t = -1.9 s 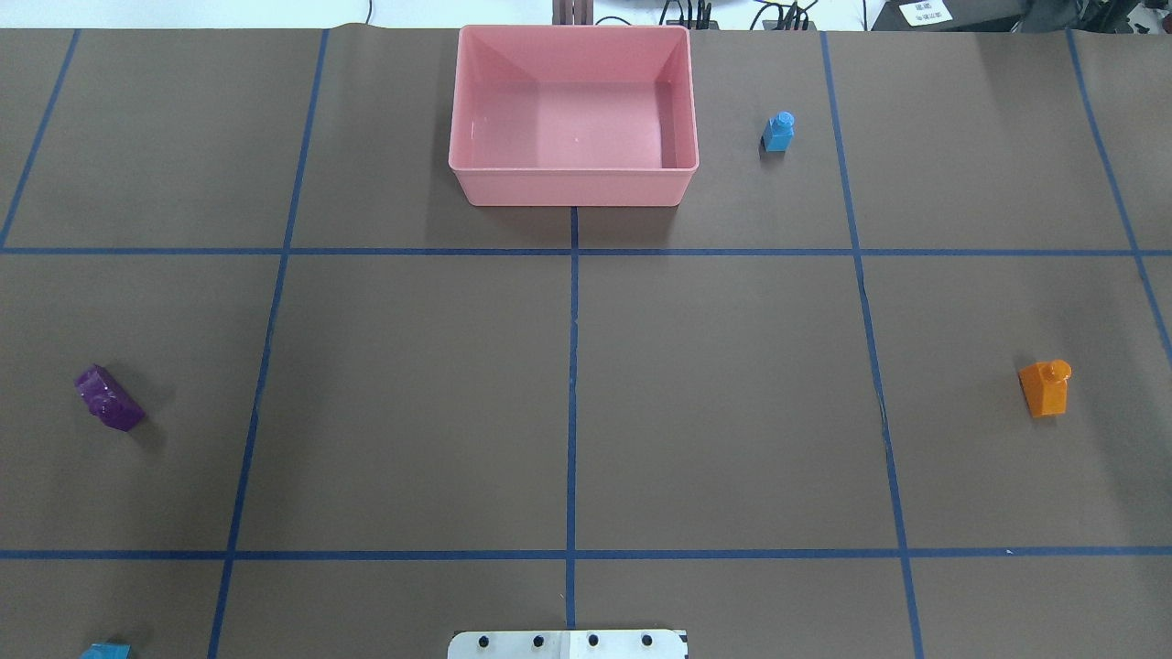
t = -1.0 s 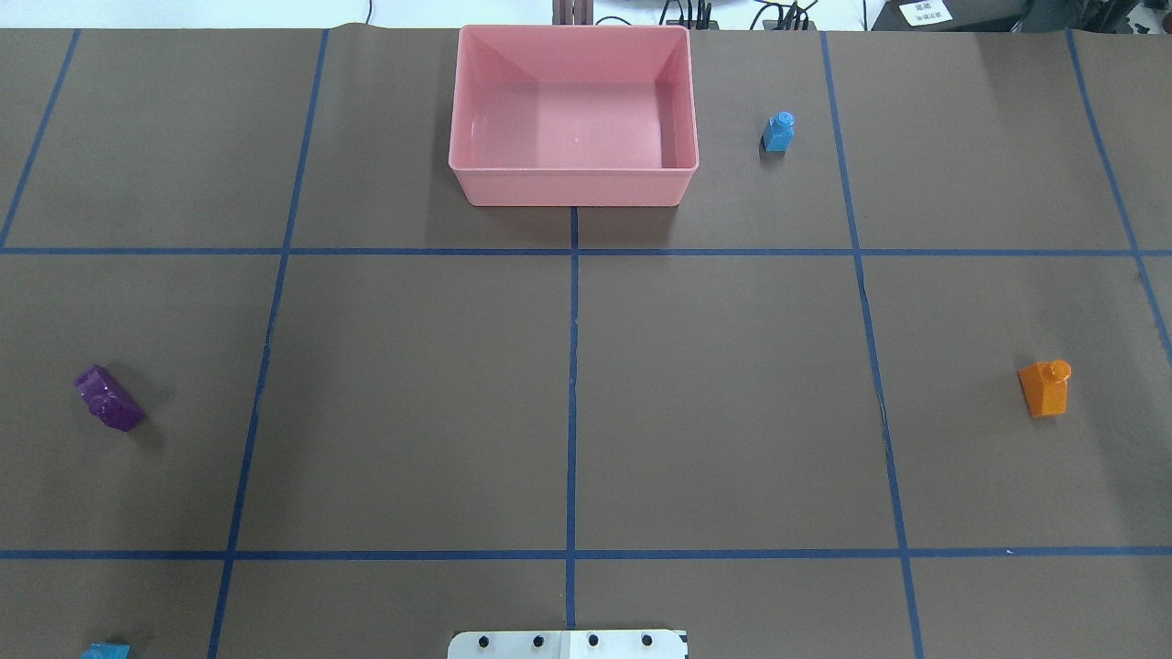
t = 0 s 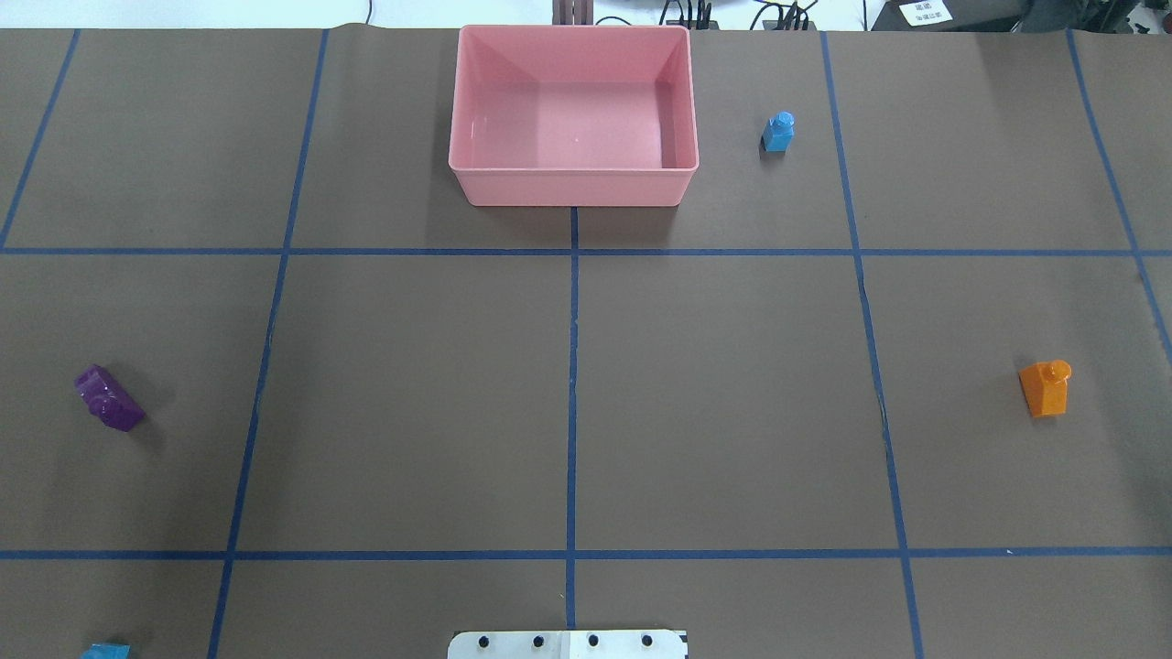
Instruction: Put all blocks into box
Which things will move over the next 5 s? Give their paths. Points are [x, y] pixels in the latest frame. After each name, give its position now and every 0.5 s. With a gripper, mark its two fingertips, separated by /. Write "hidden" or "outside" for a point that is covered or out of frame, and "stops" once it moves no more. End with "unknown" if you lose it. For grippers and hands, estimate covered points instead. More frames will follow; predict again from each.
orange block: [1046, 388] [1046, 388] [1046, 388] [1046, 388] [1038, 379] [1001, 333] [963, 288] [894, 223] [733, 117] [625, 96] [576, 119]
robot's left gripper: outside outside outside outside outside outside outside outside/[30, 302] [24, 368]/[98, 335] [26, 388]/[100, 352] [40, 404]/[112, 365]
robot's right gripper: outside [1122, 319]/outside [1026, 340]/[1083, 330] [1006, 368]/[1065, 360] [1017, 379]/[1053, 374] [1024, 381]/[1045, 378] [958, 298]/[981, 296] [825, 183]/[850, 185] [667, 90]/[692, 95] [598, 90]/[621, 98] [581, 88]/[629, 106]

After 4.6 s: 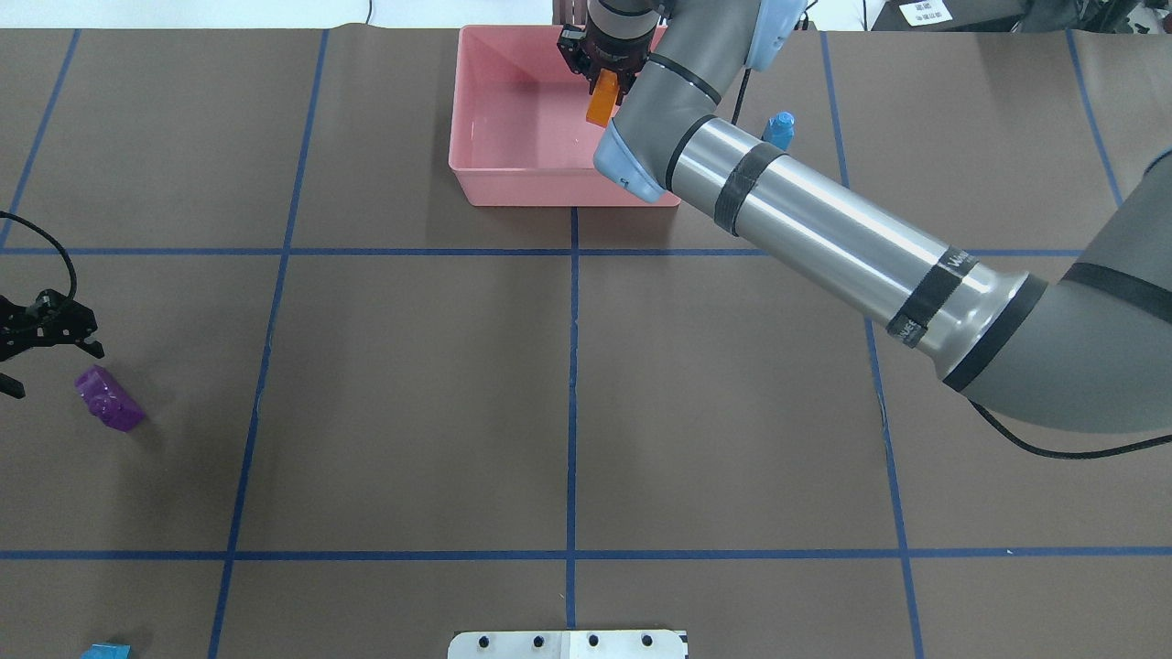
orange block: [603, 95] [567, 126] [555, 137] [555, 137] [555, 137] [555, 137] [559, 137] [565, 137] stops
purple block: [110, 397] [110, 397] [140, 382] [186, 359] [233, 336] [340, 235] [418, 168] [447, 159] [477, 151] stops
robot's left gripper: [25, 392]/[99, 355] [45, 408]/[117, 369] [52, 419]/[119, 382] [83, 414]/[115, 396] [180, 369]/[203, 354] [334, 248]/[356, 233] [448, 104]/[470, 88] [499, 71]/[521, 56] [499, 69]/[556, 31] [477, 74]/[543, 34] [349, 158]/[421, 119]
robot's right gripper: [595, 94]/[618, 102] [577, 80]/[637, 102] [596, 54]/[658, 78] [652, 52]/[714, 76] [755, 67]/[817, 86] [884, 95]/[946, 110] [1049, 164]/[1113, 177] outside outside outside outside

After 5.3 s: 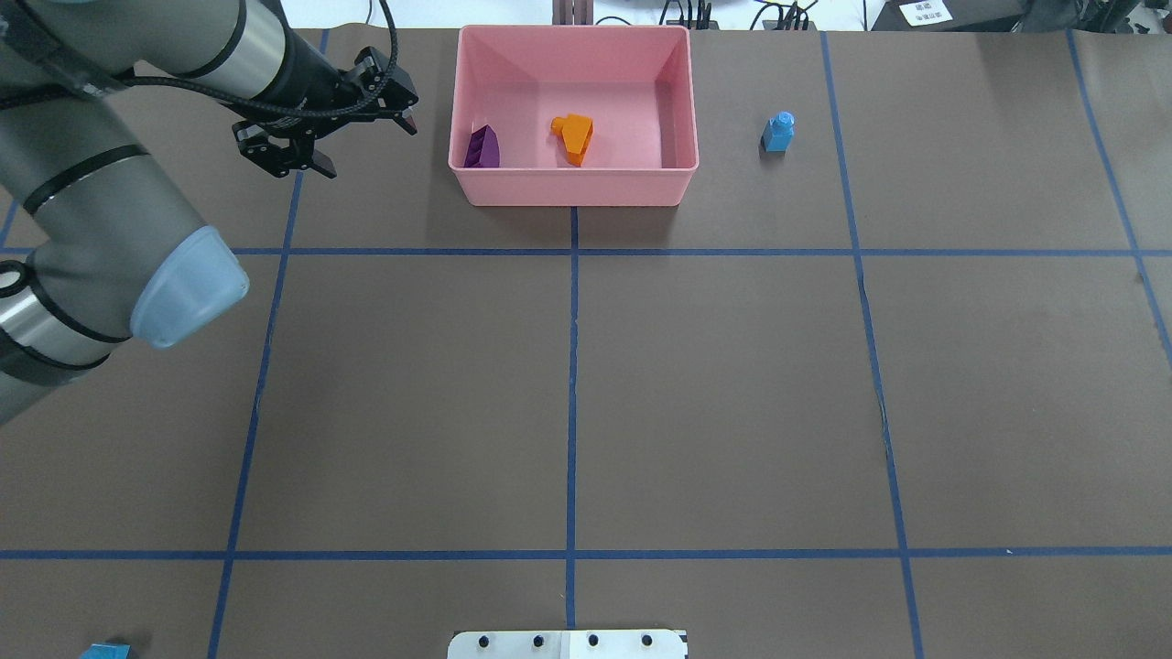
green block: hidden hidden hidden hidden [1075, 163] [914, 108] [753, 52] [656, 53] [601, 87] [625, 117] [639, 119]
long blue block: [106, 654] [106, 654] [106, 654] [106, 654] [106, 654] [106, 654] [106, 654] [106, 654] [111, 654] [182, 590] [353, 332]
robot's left gripper: [317, 175]/[391, 136] [209, 248]/[284, 223] [94, 420]/[181, 419] [44, 534]/[129, 548] [71, 612]/[147, 625] [80, 655]/outside outside outside outside [153, 599]/[181, 598] [354, 297]/[380, 288]
robot's right gripper: outside outside outside outside [1050, 142]/[1078, 150] [853, 51]/[881, 61] [726, 31]/[754, 41] [622, 46]/[646, 58] [584, 54]/[622, 73] outside/[723, 27] [799, 26]/[859, 53]

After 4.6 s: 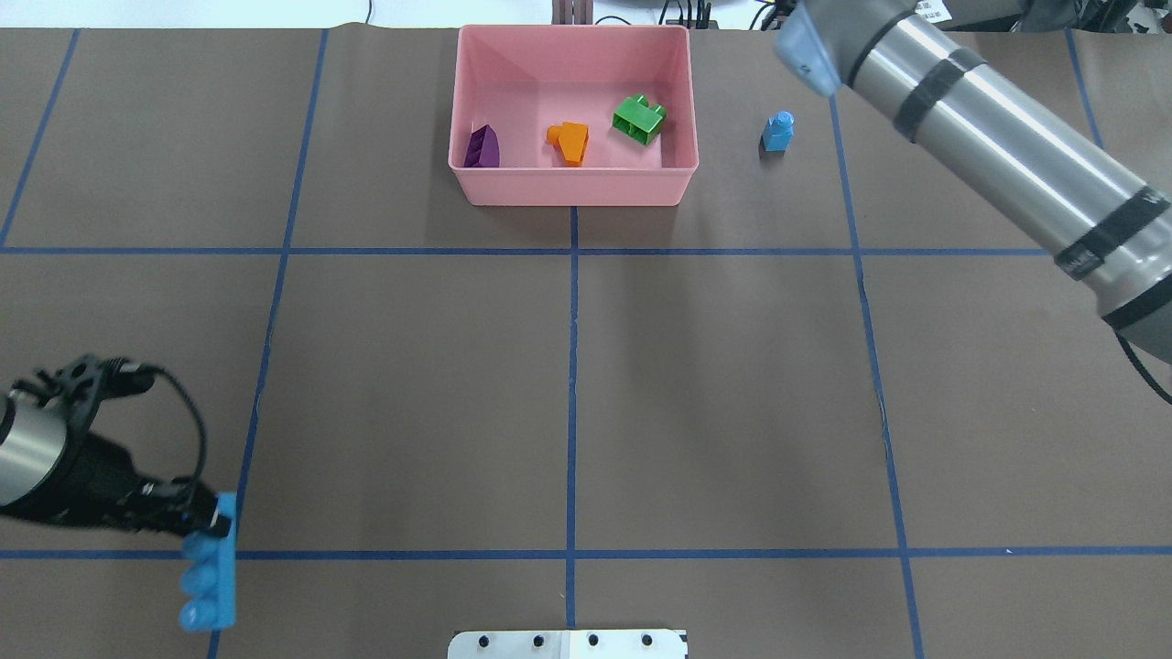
long blue block: [209, 562] [399, 259] [482, 67] [508, 26] [541, 95] [531, 109] [517, 117] [503, 126] stops
small blue block: [778, 132] [778, 132] [778, 132] [778, 132] [778, 132] [737, 102] [691, 71] [646, 39] [632, 142] [627, 162] [626, 163]
robot's left gripper: [201, 535]/[227, 532] [388, 229]/[414, 219] [459, 28]/[484, 16] [498, 9]/outside [513, 31]/[545, 14] [501, 5]/outside [407, 3]/outside [239, 14]/outside [23, 65]/[85, 72] outside outside
robot's right gripper: outside/[762, 26] [814, 38]/[873, 64] [796, 74]/[853, 99] [763, 114]/[819, 132] [759, 127]/[813, 139] [762, 125]/[785, 130] [725, 32]/[748, 39] [633, 35]/[657, 45] [632, 33]/[695, 60] [826, 67]/[898, 87] [1108, 181]/outside

